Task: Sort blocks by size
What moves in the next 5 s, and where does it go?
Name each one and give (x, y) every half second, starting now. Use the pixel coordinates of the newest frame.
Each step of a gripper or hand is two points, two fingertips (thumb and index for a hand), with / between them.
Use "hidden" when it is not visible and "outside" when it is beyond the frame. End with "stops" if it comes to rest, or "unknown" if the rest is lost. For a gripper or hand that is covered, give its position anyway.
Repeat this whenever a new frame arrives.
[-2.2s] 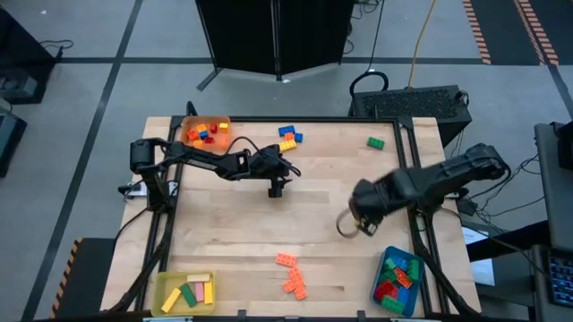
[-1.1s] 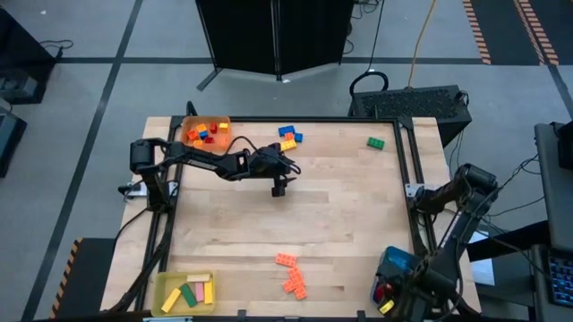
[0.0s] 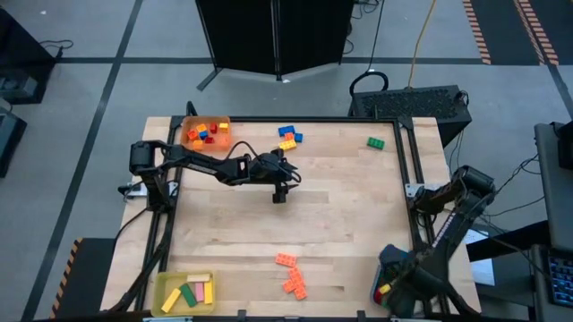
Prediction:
human hand: outside outside outside outside outside (403, 301)/(391, 307) (407, 299)/(395, 305) (413, 303)/(403, 307) (413, 306)/(404, 310) (409, 308)/(400, 313) (408, 307)/(399, 312)
robot's right gripper: (399, 276)/(410, 265) (374, 229)/(382, 216) (364, 182)/(370, 169) (370, 154)/(377, 143) (379, 150)/(382, 138) (365, 144)/(370, 134) (368, 144)/(373, 135) (375, 148)/(381, 139) (377, 145)/(380, 140) (371, 145)/(374, 142) (360, 140)/(363, 136)

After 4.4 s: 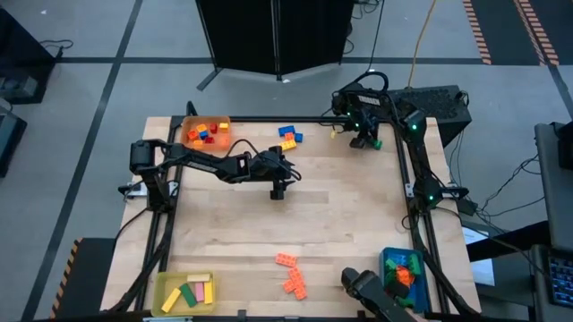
green long brick: (374, 143) (373, 143) (372, 143) (372, 143) (372, 144) (372, 145) (373, 147) (371, 149) (366, 151) (362, 153) (362, 154)
blue plastic bin: (403, 281) (402, 282) (401, 283) (400, 284) (400, 284) (400, 284) (401, 284) (397, 285) (390, 287) (383, 289) (384, 289)
orange long brick: (403, 277) (402, 278) (402, 279) (401, 279) (401, 279) (401, 279) (401, 280) (397, 283) (390, 287) (382, 292) (382, 291)
robot's right gripper: (375, 145)/(377, 141) (360, 143)/(362, 139) (367, 143)/(373, 135) (366, 146)/(373, 137) (365, 146)/(372, 138) (367, 146)/(375, 138) (369, 149)/(376, 143) (372, 148)/(375, 145) (359, 152)/(361, 150) (346, 145)/(348, 142) (360, 148)/(360, 148)

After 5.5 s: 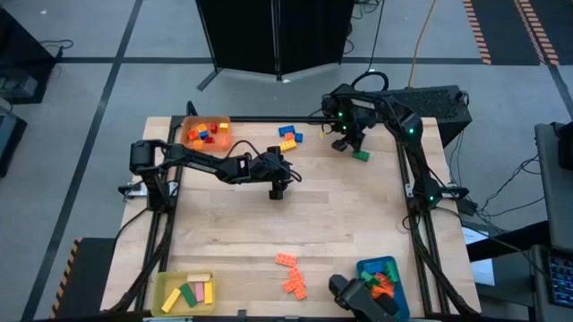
green long brick: (361, 155) (359, 154) (359, 154) (359, 154) (359, 154) (359, 154) (359, 154) (359, 154) (354, 156) (341, 160) (338, 160)
robot's left gripper: (292, 164)/(293, 179) (293, 164)/(293, 179) (292, 165)/(293, 180) (290, 166)/(290, 181) (286, 167)/(287, 182) (282, 167)/(283, 181) stops
robot's right gripper: (359, 152)/(359, 152) (350, 152)/(350, 152) (330, 143)/(330, 143) (338, 142)/(338, 142) (357, 136)/(357, 136) (370, 124)/(370, 124) (366, 149)/(366, 149) (355, 145)/(355, 145) (356, 155)/(356, 155) (338, 160)/(338, 160) (338, 156)/(339, 156)

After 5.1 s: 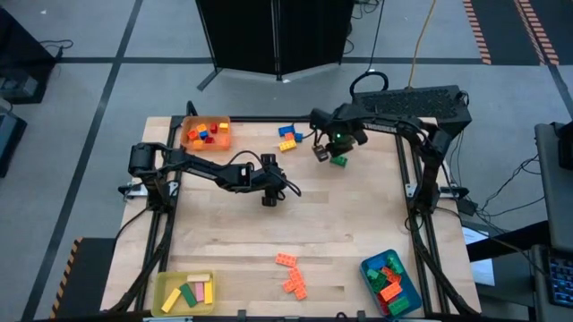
robot's left gripper: (283, 170)/(283, 184) (283, 170)/(283, 184) (282, 170)/(282, 185) (282, 170)/(282, 185) (282, 170)/(282, 185) (282, 170)/(282, 185) (281, 172)/(281, 187) (279, 173)/(280, 188) (282, 183)/(282, 197) (285, 189)/(284, 204) (287, 194)/(285, 209)
robot's right gripper: (338, 156)/(340, 155) (339, 160)/(350, 151) (336, 162)/(344, 150) (335, 165)/(340, 159) (335, 157)/(338, 152) (329, 147)/(334, 142) (355, 180)/(360, 175) (364, 218)/(370, 214) (379, 256)/(386, 252) (382, 276)/(391, 270) (377, 267)/(390, 259)

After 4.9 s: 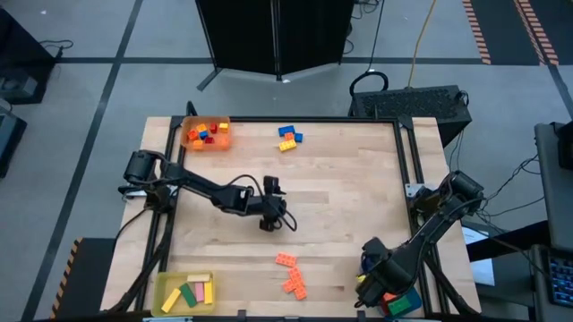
orange long brick: (286, 259) (286, 259) (286, 259) (285, 260) (285, 259) (286, 255) (288, 255) (305, 261) (338, 272) (366, 288) (381, 288)
robot's left gripper: (286, 193)/(284, 208) (289, 210)/(284, 226) (273, 232)/(266, 248) (264, 219)/(260, 236) (259, 214)/(257, 231) (259, 214)/(257, 231) (258, 209)/(258, 226) (258, 200)/(259, 216) stops
robot's right gripper: (383, 271)/(396, 262) (318, 257)/(328, 248) (290, 260)/(297, 248) (280, 261)/(284, 248) (282, 263)/(285, 249) (286, 260)/(290, 248) (287, 259)/(289, 252) (306, 265)/(309, 257) (341, 279)/(346, 273) (372, 297)/(378, 292) (392, 290)/(401, 285)

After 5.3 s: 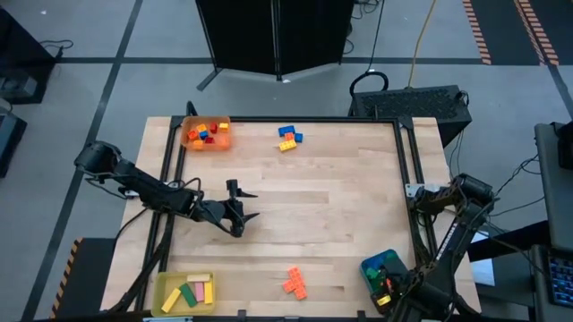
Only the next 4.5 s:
orange long brick: (296, 277) (296, 277) (295, 278) (294, 277) (291, 275) (291, 275) (293, 272) (298, 270) (330, 273) (366, 279)
robot's left gripper: (258, 197)/(260, 213) (258, 197)/(260, 213) (258, 197)/(260, 213) (259, 198)/(259, 215) (259, 198)/(259, 215) (262, 224)/(256, 241) stops
robot's right gripper: (387, 291)/(401, 284) (336, 267)/(348, 258) (293, 270)/(302, 258) (288, 279)/(296, 267) (289, 268)/(298, 256) (286, 277)/(292, 263) (292, 276)/(298, 262) (297, 273)/(300, 266) (329, 278)/(332, 271) (371, 286)/(377, 281)

